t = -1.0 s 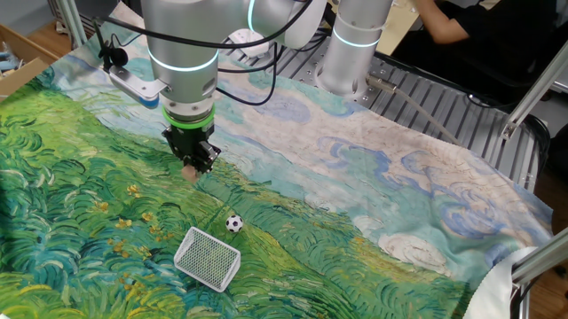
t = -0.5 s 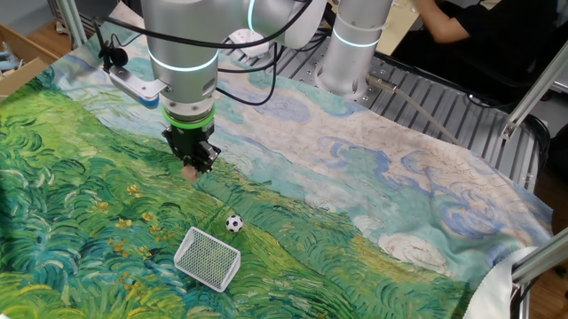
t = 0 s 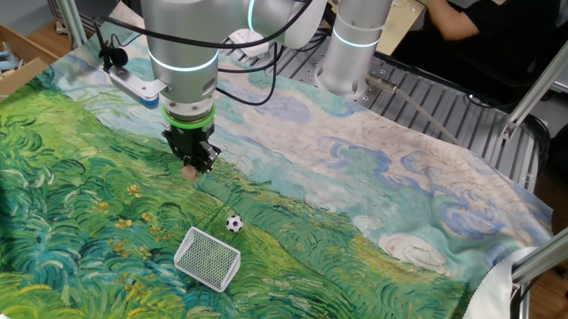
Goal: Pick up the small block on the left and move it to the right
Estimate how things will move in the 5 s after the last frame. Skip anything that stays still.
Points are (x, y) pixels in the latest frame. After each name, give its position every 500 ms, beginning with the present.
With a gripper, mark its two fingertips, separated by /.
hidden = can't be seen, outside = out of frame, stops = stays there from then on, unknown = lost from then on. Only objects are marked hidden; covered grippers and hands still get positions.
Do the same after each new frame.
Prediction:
gripper: (200, 172)/(191, 166) (202, 175)/(188, 163) (207, 179)/(184, 156) (208, 175)/(187, 156) (219, 167)/(198, 149) (218, 169)/(197, 151) (218, 170)/(197, 151) (218, 169)/(197, 151) (223, 163)/(197, 143) (232, 141)/(209, 126) (232, 140)/(209, 125)

